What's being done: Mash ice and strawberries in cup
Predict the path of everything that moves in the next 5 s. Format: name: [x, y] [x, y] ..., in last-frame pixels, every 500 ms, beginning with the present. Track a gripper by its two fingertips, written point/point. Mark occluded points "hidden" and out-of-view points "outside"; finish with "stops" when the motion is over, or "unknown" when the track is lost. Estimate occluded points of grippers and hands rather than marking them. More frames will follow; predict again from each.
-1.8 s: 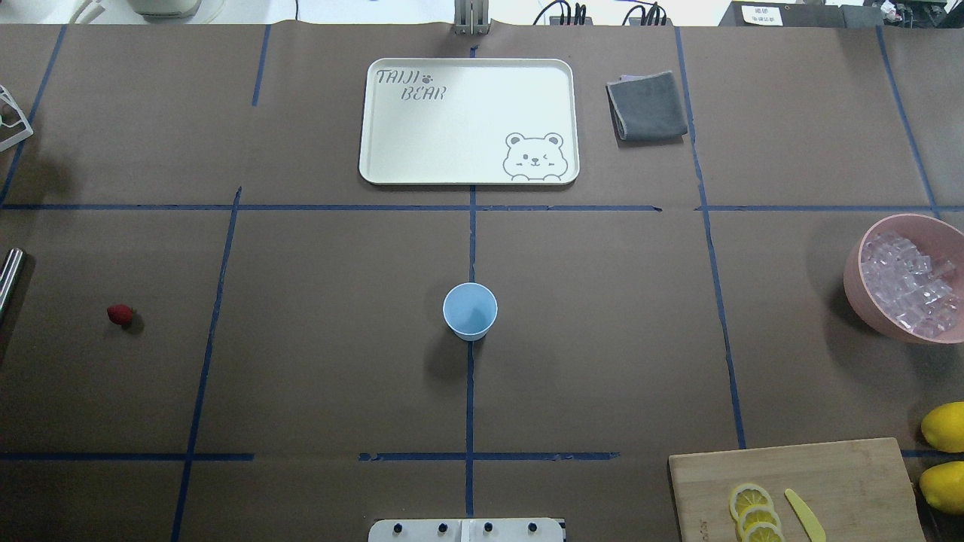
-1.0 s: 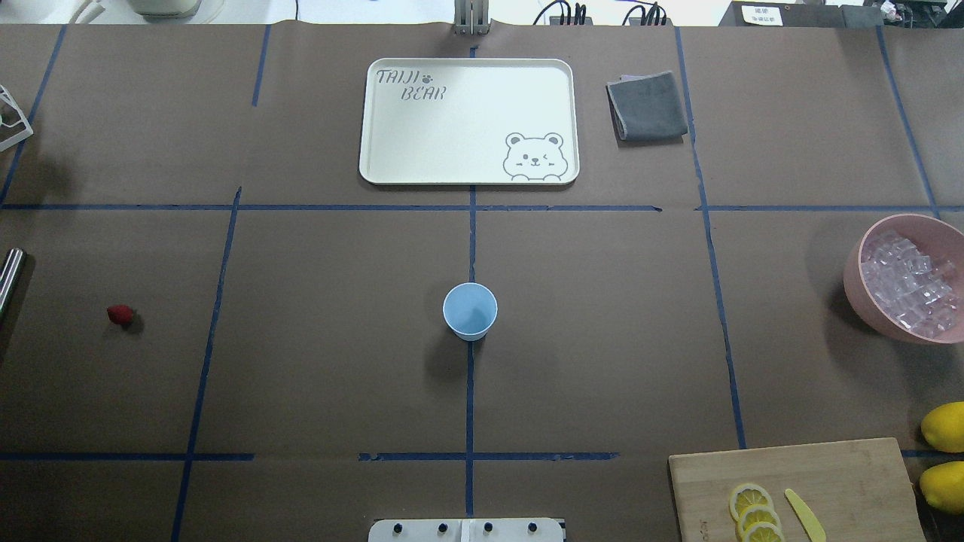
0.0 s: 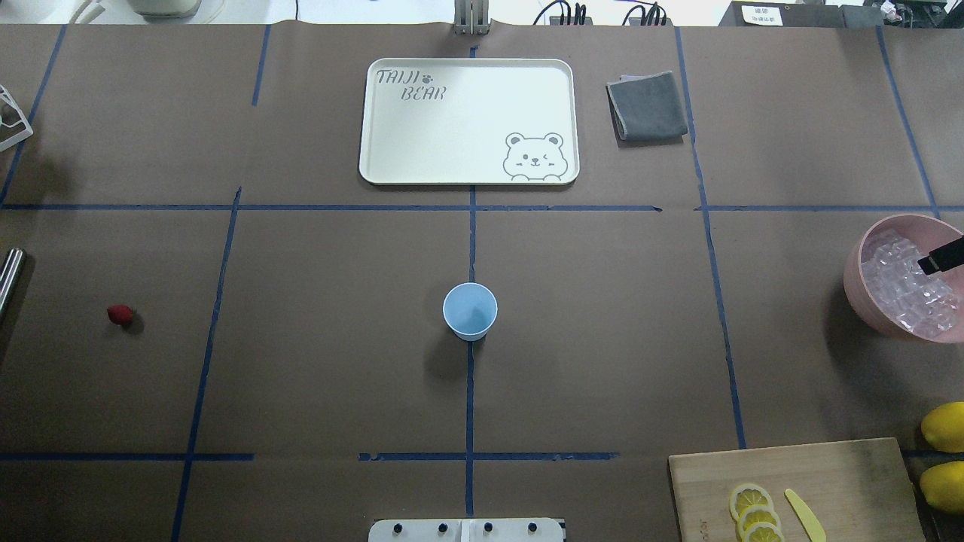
clear ice cube: [892, 298] [892, 298] [892, 298] [892, 298] [892, 298] [892, 298] [891, 295] [867, 264] [843, 235] hidden hidden
robot's right gripper: [927, 267]/outside [899, 279]/[947, 258] [884, 290]/[923, 273] [886, 295]/[922, 278] [886, 297]/[920, 282] [888, 300]/[916, 287] [892, 294]/[903, 289] [883, 265]/[895, 260] [778, 225]/[791, 221] [601, 255]/[616, 253] [494, 285]/[509, 285]

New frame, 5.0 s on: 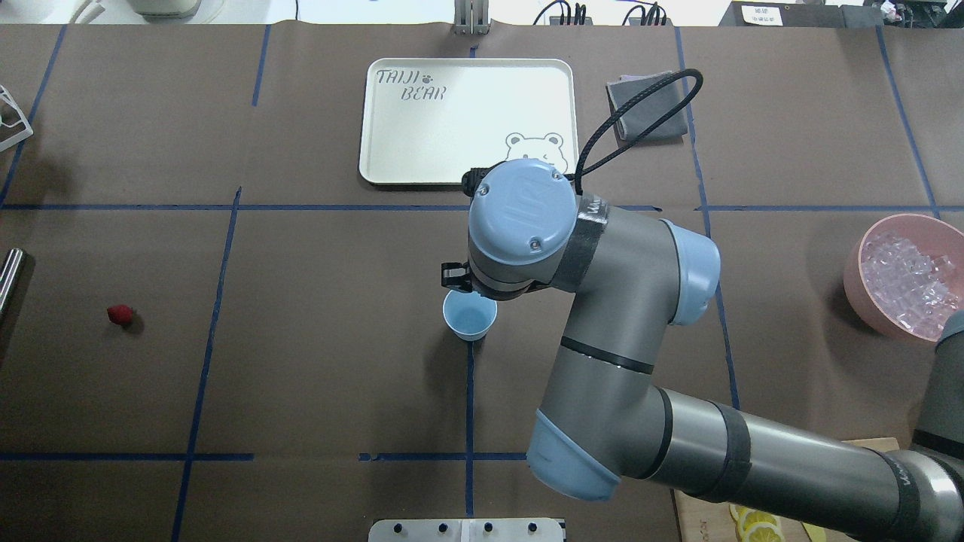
robot's right gripper: [489, 287]/[504, 287] [464, 299]/[479, 299] [444, 305]/[490, 304] [469, 271]/[532, 268] [626, 212]/[687, 196] [831, 215]/[884, 189] [910, 258]/[957, 230] [914, 278]/[951, 249] [916, 310]/[947, 283] [909, 319]/[934, 295] [917, 318]/[939, 295]

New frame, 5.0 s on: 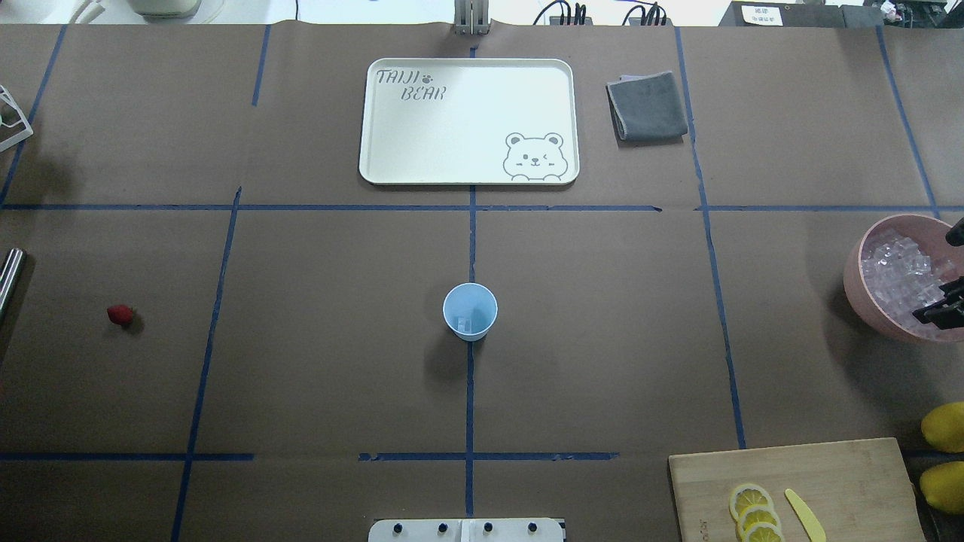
clear ice cube: [926, 315] [927, 313] [930, 303] [921, 269] [806, 236] [674, 242] [566, 263] hidden hidden hidden [476, 316]
robot's right gripper: [918, 317]/[940, 295] [924, 313]/[943, 294] [932, 301]/[942, 292] [926, 269]/[939, 261] [809, 229]/[824, 226] [656, 230]/[673, 229] [546, 264]/[564, 264] [491, 298]/[509, 298] [458, 306]/[476, 306] [445, 310]/[486, 311] [439, 295]/[504, 296]

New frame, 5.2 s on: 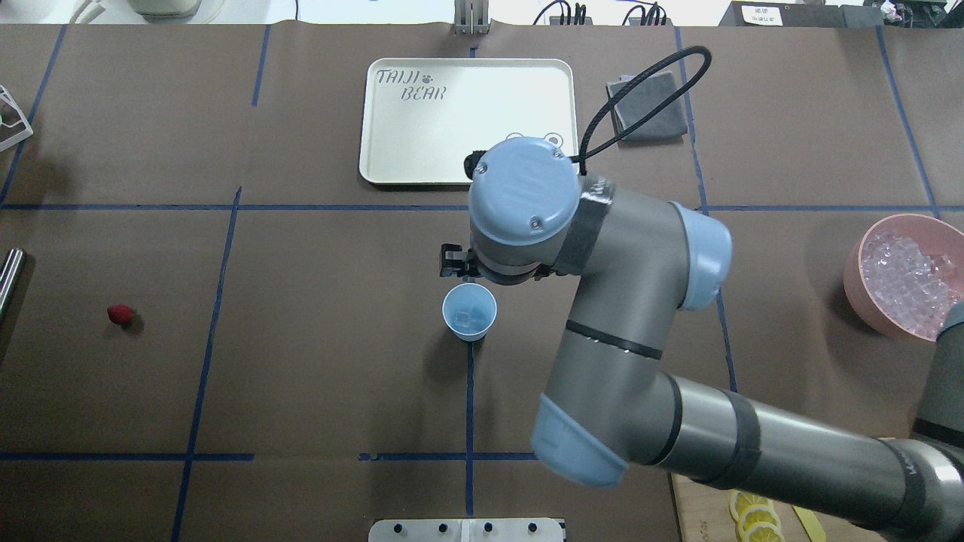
clear ice cube: [913, 268] [913, 268] hidden [913, 268] [913, 268] [913, 268] [913, 268] [913, 268] [891, 258] [838, 233] [786, 209]
robot's right gripper: [469, 273]/[534, 272] [627, 218]/[691, 206] [802, 208]/[863, 187] [905, 242]/outside [904, 243]/[959, 230] [902, 251]/[951, 241] [900, 263]/[943, 256] [900, 267]/[940, 260] [912, 266]/[925, 264] [890, 239]/[904, 237] [803, 202]/[817, 199]

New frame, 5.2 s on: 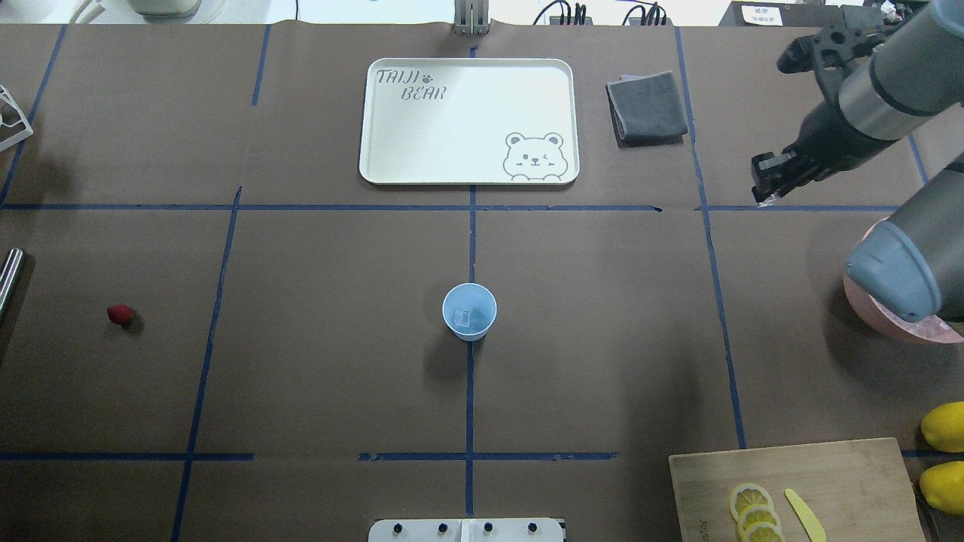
clear ice cube: [767, 200] [622, 242] [505, 291] [464, 309] [465, 314] stops
robot's right gripper: [754, 198]/[769, 195] [613, 236]/[629, 234] [500, 285]/[516, 284] [455, 302]/[470, 301] [448, 305]/[478, 303] [435, 294]/[500, 291] [535, 233]/[597, 226] [727, 192]/[783, 173] [941, 207]/outside outside outside

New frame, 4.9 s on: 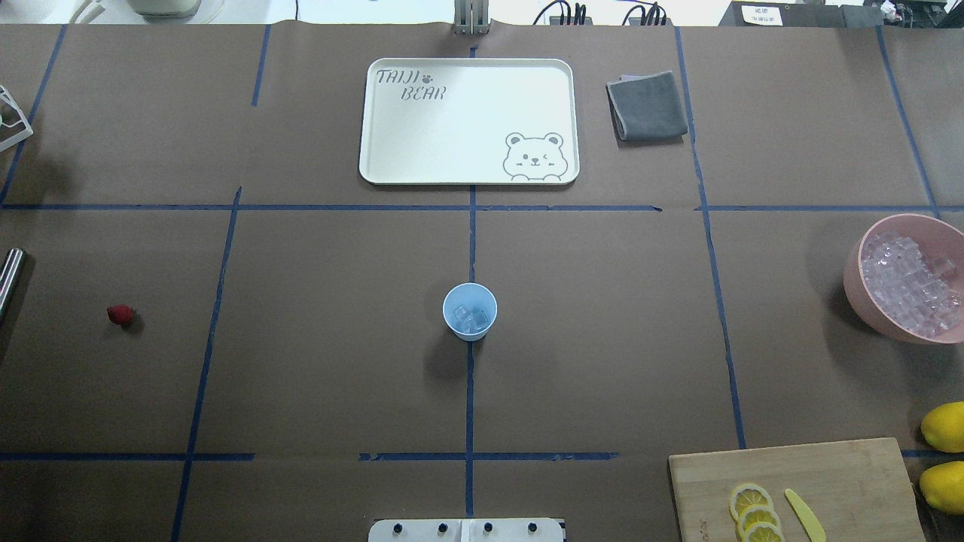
red strawberry: [120, 315] [120, 315] [120, 315] [120, 315] [120, 315] [120, 315] [120, 315] [123, 314] [149, 310] [282, 306] [390, 303]
robot's left gripper: outside outside outside [6, 271]/[66, 277] [77, 285]/[131, 292] [97, 300]/[149, 307] [97, 303]/[148, 310] [114, 310]/[135, 313] [134, 301]/[153, 304] [248, 281]/[268, 282] [404, 296]/[425, 295]

